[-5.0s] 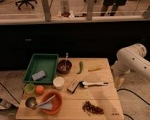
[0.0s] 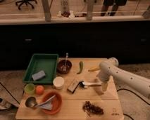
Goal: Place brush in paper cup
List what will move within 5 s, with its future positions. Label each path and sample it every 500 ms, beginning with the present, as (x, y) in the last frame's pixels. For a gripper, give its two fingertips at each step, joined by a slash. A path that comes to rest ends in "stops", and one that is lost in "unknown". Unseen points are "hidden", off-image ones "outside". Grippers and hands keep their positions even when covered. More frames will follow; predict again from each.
white dish brush with black bristles: (92, 84) (92, 84) (91, 85) (91, 85) (91, 85) (90, 85) (90, 85) (89, 86) (89, 86) stops
robot's right gripper: (104, 91)/(97, 78) (104, 91)/(96, 79) (104, 91)/(97, 79) (103, 90)/(98, 81) (102, 86)/(101, 84) (104, 84)/(103, 83) (103, 82)/(102, 81) (102, 81)/(101, 80) (101, 81)/(100, 80) (99, 81)/(98, 80) (95, 81)/(94, 79)

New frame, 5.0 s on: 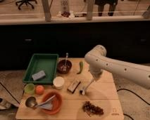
white dish brush with black bristles: (88, 86) (85, 87) (82, 87) (80, 88) (77, 88) (74, 89) (71, 89) (69, 90) (66, 90) (63, 91) (60, 91)
orange bowl: (52, 103) (51, 103) (51, 103) (50, 104) (50, 104) (50, 104) (49, 104) (49, 105) (48, 105) stops
grey folded cloth: (46, 106) (46, 106) (45, 106) (45, 106) (45, 107) (44, 107) (44, 107) (43, 107) (43, 108) stops
robot's right gripper: (95, 81)/(94, 79) (92, 80)/(91, 79) (89, 80)/(87, 79) (86, 80)/(85, 79) (82, 80)/(81, 79) (79, 80)/(78, 79) (76, 80)/(74, 80) (73, 80)/(72, 79) (70, 80)/(68, 79) (67, 80)/(66, 80) (65, 81)/(63, 80)

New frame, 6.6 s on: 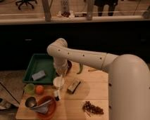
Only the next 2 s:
white dish brush with black bristles: (59, 89) (59, 88) (60, 88) (60, 87) (57, 87)
robot's right gripper: (63, 78)/(61, 77) (66, 78)/(65, 77) (66, 77)/(65, 77) (64, 77)/(63, 77) (62, 76)/(60, 76)

